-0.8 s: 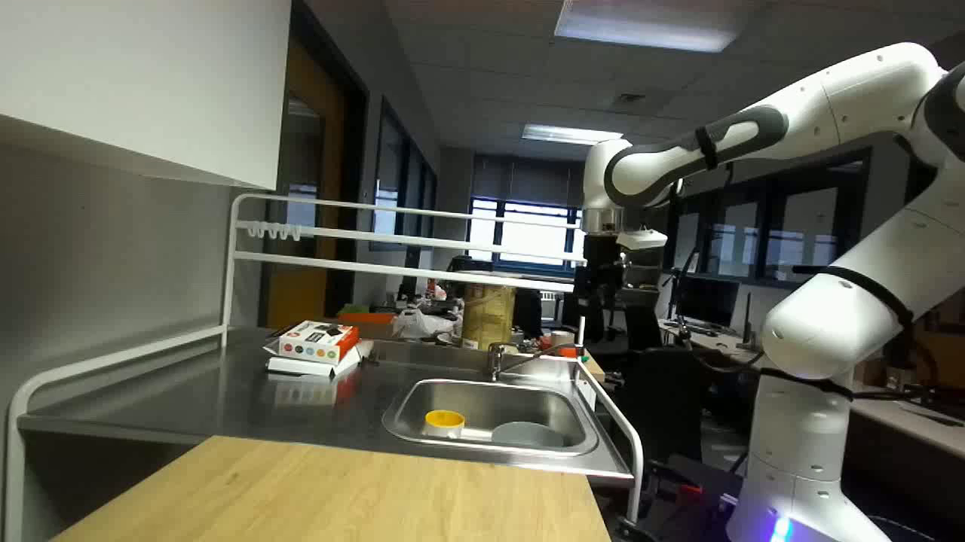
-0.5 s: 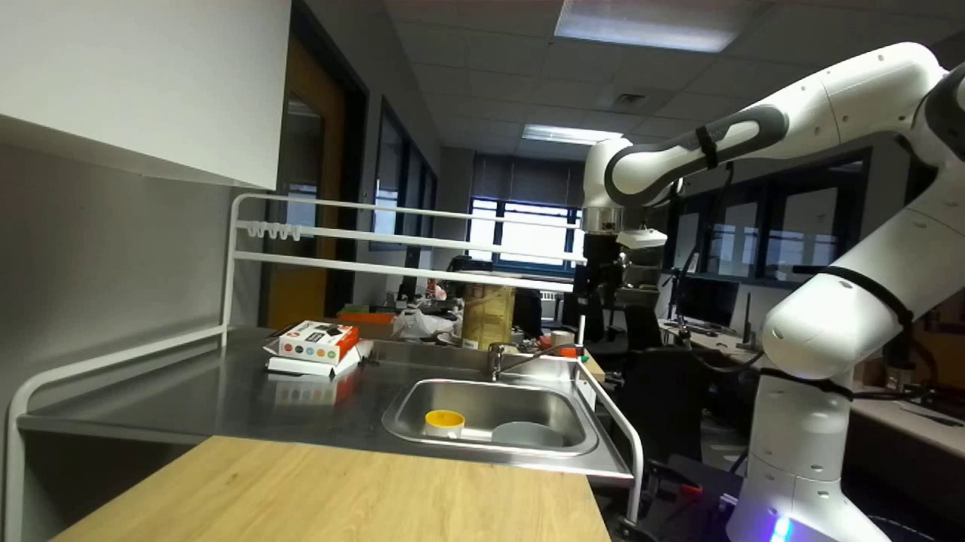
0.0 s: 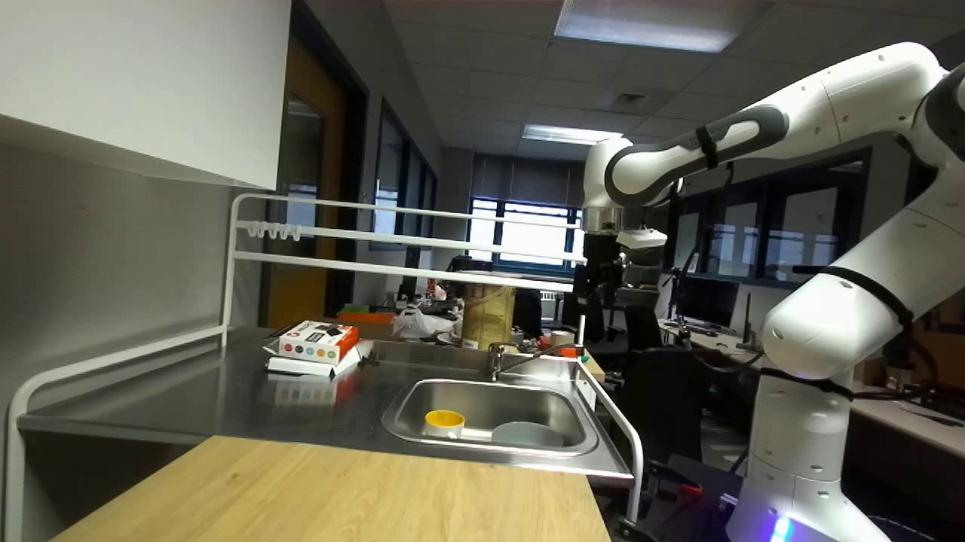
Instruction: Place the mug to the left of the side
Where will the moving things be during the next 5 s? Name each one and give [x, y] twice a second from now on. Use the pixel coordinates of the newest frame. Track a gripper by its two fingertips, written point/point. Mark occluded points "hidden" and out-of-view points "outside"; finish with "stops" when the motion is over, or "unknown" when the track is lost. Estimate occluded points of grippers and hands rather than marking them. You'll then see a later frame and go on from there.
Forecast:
gripper: [607, 307]/[586, 314] [608, 309]/[585, 316] [581, 307]/[558, 313] [535, 313]/[510, 319] [510, 314]/[485, 322] [506, 324]/[479, 329] [486, 376]/[454, 379] [477, 396]/[443, 400] [477, 407]/[442, 413] [482, 431]/[453, 440] [472, 430]/[463, 433]

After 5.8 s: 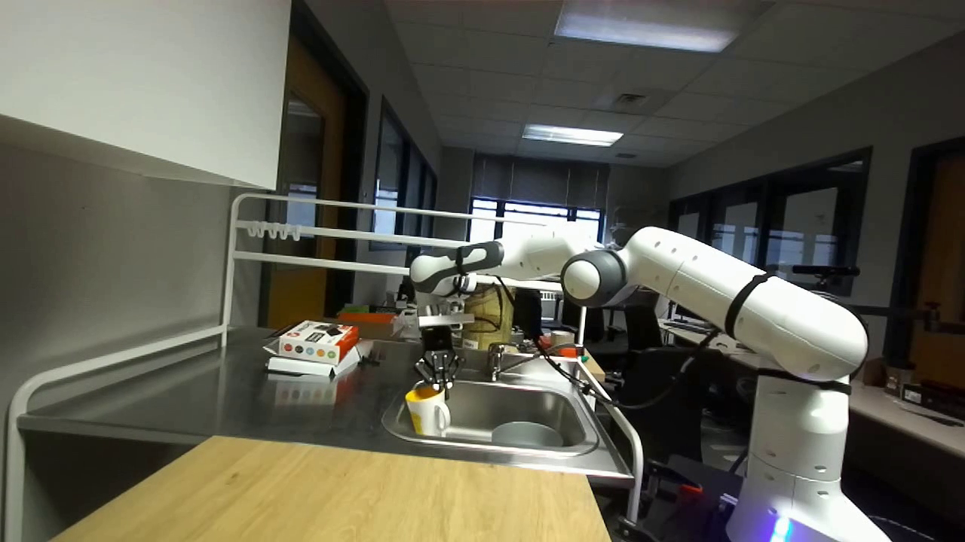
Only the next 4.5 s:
white and yellow mug: [428, 414] [421, 387] [410, 364] [401, 363] [396, 375] [391, 379] stops
gripper: [448, 399]/[444, 400] [438, 368]/[435, 368] [431, 346]/[428, 346] [418, 339]/[416, 339] [416, 354]/[414, 355] [410, 358]/[407, 359] [407, 359]/[404, 359] [405, 359]/[403, 359] [412, 370]/[399, 371] [422, 371]/[390, 375]

